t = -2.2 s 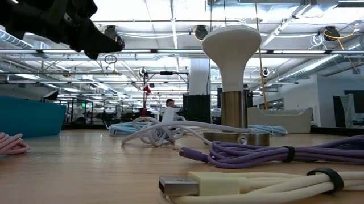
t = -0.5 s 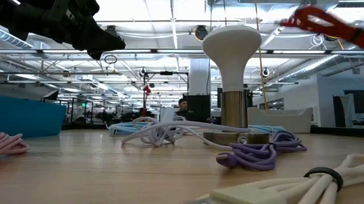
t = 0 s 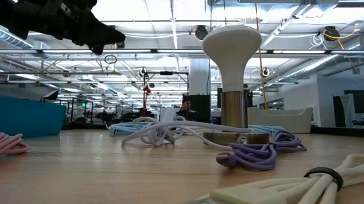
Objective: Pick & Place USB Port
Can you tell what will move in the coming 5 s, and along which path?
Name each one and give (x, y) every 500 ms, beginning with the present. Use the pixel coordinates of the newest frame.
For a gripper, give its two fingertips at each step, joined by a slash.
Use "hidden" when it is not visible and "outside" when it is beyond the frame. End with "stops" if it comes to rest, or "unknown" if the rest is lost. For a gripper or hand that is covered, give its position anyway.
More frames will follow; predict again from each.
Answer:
red bundled cable: hidden hidden hidden (197, 10) (194, 7) (184, 5) (181, 5) (168, 9) (110, 31) (52, 53) (32, 71)
robot's left gripper: (123, 36)/(123, 35) (123, 25)/(122, 24) (123, 25)/(122, 24) (135, 0)/outside (157, 2)/(157, 1) outside outside outside outside (59, 60)/(61, 60) (15, 90)/(17, 90)
robot's right gripper: outside outside outside outside (190, 3)/(190, 5) outside outside outside outside outside outside

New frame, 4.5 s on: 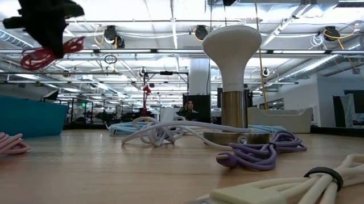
red bundled cable: (52, 53) (32, 71) (20, 83) (28, 89) hidden hidden hidden hidden hidden hidden hidden
robot's left gripper: (59, 60)/(61, 60) (15, 90)/(17, 90) (14, 91)/(16, 91) (14, 92)/(17, 92) (10, 93)/(22, 92) (77, 52)/(86, 48) (82, 38)/(73, 21) outside (4, 93)/outside outside outside

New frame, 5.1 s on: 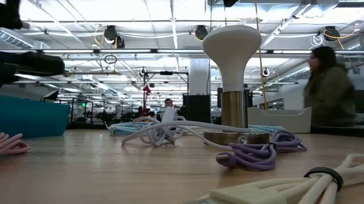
gray bundled cable: hidden (20, 108) (48, 24) (16, 51) (7, 71) (8, 83) (5, 93) hidden hidden hidden hidden
pink bundled cable: (9, 144) (67, 158) stops
robot's left gripper: outside (17, 106)/(16, 106) (52, 26)/(52, 26) (3, 50)/(3, 50) (16, 68)/(16, 68) (2, 92)/(2, 92) outside (37, 83)/(42, 81) (93, 34)/(92, 15) (109, 59)/(105, 50) (115, 58)/(114, 52)

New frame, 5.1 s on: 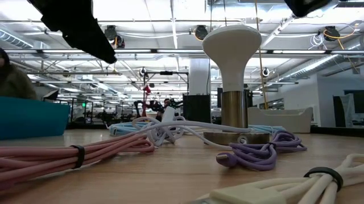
white coiled cable: hidden hidden hidden hidden (191, 129) (191, 129) (191, 129) (192, 127) (199, 107) (200, 63) (203, 66)
robot's left gripper: (114, 59)/(112, 53) (107, 59)/(104, 54) (109, 59)/(108, 55) (125, 81)/(131, 82) (156, 94)/(162, 90) (176, 123)/(181, 119) (183, 117)/(189, 115) (184, 133)/(191, 133) (187, 101)/(188, 101) (197, 61)/(198, 61) (199, 58)/(200, 58)
robot's right gripper: outside outside/(325, 112) outside/(320, 120) outside outside (241, 46)/(248, 44) (245, 64)/(251, 63) (250, 48)/(255, 50) (249, 46)/(254, 48) (268, 56)/(269, 62) (260, 57)/(266, 61)

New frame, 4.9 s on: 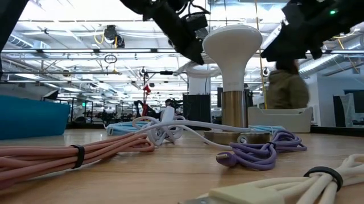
white coiled cable: (202, 68) (203, 53) (198, 45) (193, 44) (197, 32) (204, 33) (206, 34) (206, 35) (209, 33) (203, 40) (213, 51)
robot's left gripper: (201, 60)/(202, 61) (204, 35)/(204, 36) (202, 33)/(203, 34) (193, 34)/(194, 35) (195, 24)/(196, 25) (202, 27)/(203, 28) (202, 32)/(202, 32) (203, 33)/(204, 33) (207, 26)/(207, 26) (202, 17)/(204, 19) outside
robot's right gripper: (262, 56)/(268, 60) (235, 44)/(238, 53) (228, 39)/(229, 49) (230, 30)/(229, 41) (229, 22)/(228, 34) (230, 17)/(228, 29) (231, 12)/(229, 25) (232, 5)/(228, 30) (230, 12)/(229, 24) (229, 24)/(229, 25) (229, 29)/(229, 30)

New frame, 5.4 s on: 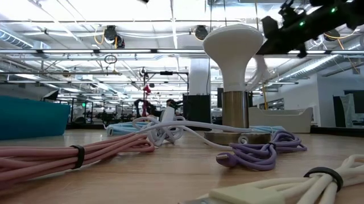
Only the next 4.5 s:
white coiled cable: (245, 70) (293, 76) (251, 61) (262, 81) (271, 89) (276, 84) (277, 86) (268, 68) (269, 11) (311, 61)
robot's left gripper: outside/(147, 2) (116, 42)/(117, 44) (122, 33)/(124, 35) (118, 30)/(119, 31) (113, 32)/(114, 33) (112, 32)/(113, 33) (111, 31)/(112, 32) (111, 31)/(112, 32) (112, 32)/(113, 33) (110, 35)/(111, 36)
robot's right gripper: (258, 52)/(258, 52) (294, 56)/(294, 56) (259, 43)/(259, 43) (267, 64)/(267, 64) (271, 70)/(271, 70) (281, 64)/(281, 64) (282, 68)/(282, 68) (266, 39)/(266, 39) outside (315, 37)/(315, 37)

